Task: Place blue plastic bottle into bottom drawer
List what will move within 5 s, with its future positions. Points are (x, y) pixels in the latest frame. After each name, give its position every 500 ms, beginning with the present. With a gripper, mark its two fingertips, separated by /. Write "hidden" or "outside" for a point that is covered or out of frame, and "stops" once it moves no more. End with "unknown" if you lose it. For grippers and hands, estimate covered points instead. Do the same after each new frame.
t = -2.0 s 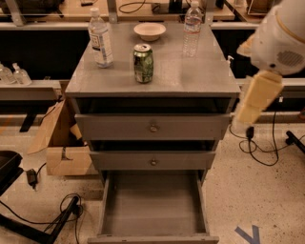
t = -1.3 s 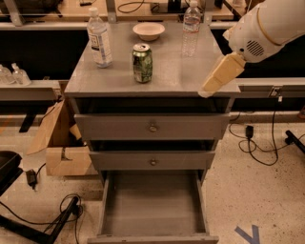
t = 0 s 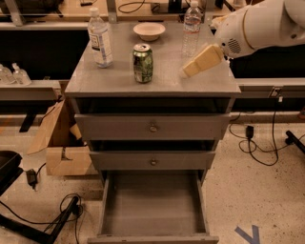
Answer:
robot gripper with yellow fingers: (183, 74)/(213, 23) (162, 62)/(195, 22) (137, 49)/(170, 19) (119, 43)/(153, 16) (105, 41)/(139, 14) (95, 40)/(129, 13) (88, 40)/(122, 12) (83, 38)/(117, 11) (80, 38)/(112, 12) (81, 37)/(108, 14) (83, 33)/(103, 17)

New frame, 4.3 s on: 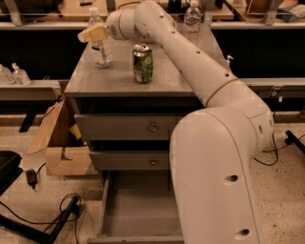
clear plastic bottle with blue-white label: (100, 40) (100, 40) (100, 40) (99, 39) (98, 39) (99, 33) (102, 17) (90, 6) (86, 23) (92, 73) (97, 98)
robot gripper with yellow fingers: (81, 38)/(110, 13) (82, 34)/(105, 16) (87, 30)/(95, 22) (86, 30)/(94, 22) (85, 30)/(93, 22) (84, 23)/(93, 16) (83, 2)/(94, 0) outside (59, 2)/(79, 0) (70, 63)/(87, 49) (78, 93)/(96, 78)

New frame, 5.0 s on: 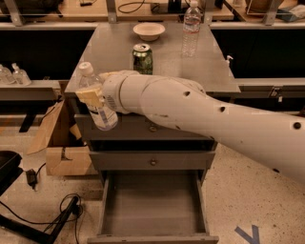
clear plastic bottle with blue-white label: (97, 98) (102, 116) (109, 132) (108, 140) (114, 158) (118, 171) (121, 174) (125, 180) (130, 186) (135, 192) (137, 196)
robot gripper with yellow fingers: (78, 93)/(96, 78) (84, 112)/(102, 96) (94, 129)/(112, 112) (95, 142)/(111, 122) (102, 158)/(115, 140) (107, 170)/(120, 154) (111, 173)/(122, 158) (116, 180)/(126, 165) (123, 187)/(132, 172) (128, 193)/(137, 179) (131, 197)/(140, 183)

